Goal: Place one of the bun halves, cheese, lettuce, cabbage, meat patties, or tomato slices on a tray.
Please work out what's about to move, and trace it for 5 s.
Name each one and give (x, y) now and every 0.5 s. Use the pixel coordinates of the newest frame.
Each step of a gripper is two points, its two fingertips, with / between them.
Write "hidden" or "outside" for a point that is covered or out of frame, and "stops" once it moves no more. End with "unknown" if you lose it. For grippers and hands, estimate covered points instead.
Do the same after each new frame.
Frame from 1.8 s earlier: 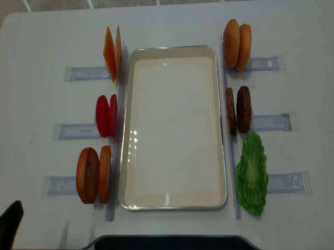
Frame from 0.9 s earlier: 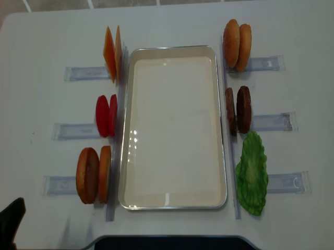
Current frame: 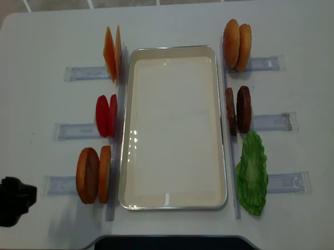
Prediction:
black robot gripper: (35, 190)/(3, 186) (40, 162)/(10, 161) (45, 143)/(17, 145) (59, 147)/(33, 148) (90, 155)/(65, 155) (109, 161)/(86, 160) (111, 163)/(88, 162) (115, 168)/(92, 167) (113, 171)/(95, 170) (104, 175)/(91, 172) (102, 170)/(89, 167)

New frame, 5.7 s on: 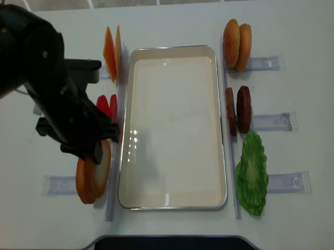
bun half with pale cut face: (98, 168) (126, 155) (154, 142) (169, 138) (178, 137) (180, 138) (180, 139) (177, 143) (175, 147) (173, 149) (173, 149)
black robot gripper: (98, 164)/(86, 160) (125, 152)/(114, 150) (152, 140)/(142, 139) (166, 136)/(156, 136) (176, 135)/(166, 135) (178, 136)/(168, 136) (177, 137)/(166, 137) (173, 139)/(160, 140) (170, 140)/(154, 142) (163, 139)/(144, 140) (150, 131)/(128, 130)

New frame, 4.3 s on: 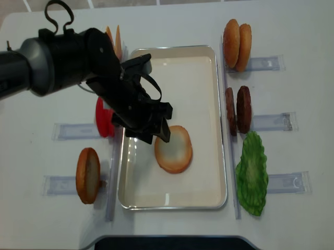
black robot gripper: (168, 142)/(150, 144) (155, 134)/(134, 134) (142, 126)/(118, 124) (135, 120)/(108, 116) (121, 109)/(94, 106) (96, 95)/(68, 94) (70, 88)/(43, 89) (49, 89)/(20, 90) (32, 113)/(2, 113) (18, 160)/(0, 162) (12, 193)/(0, 194)

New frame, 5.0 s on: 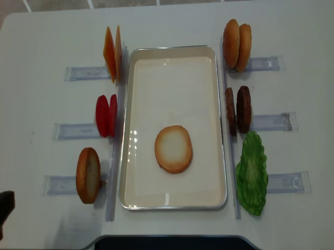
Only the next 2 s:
black robot gripper: (12, 192)/(0, 193) (14, 197)/(0, 198) (17, 201)/(0, 202) stops

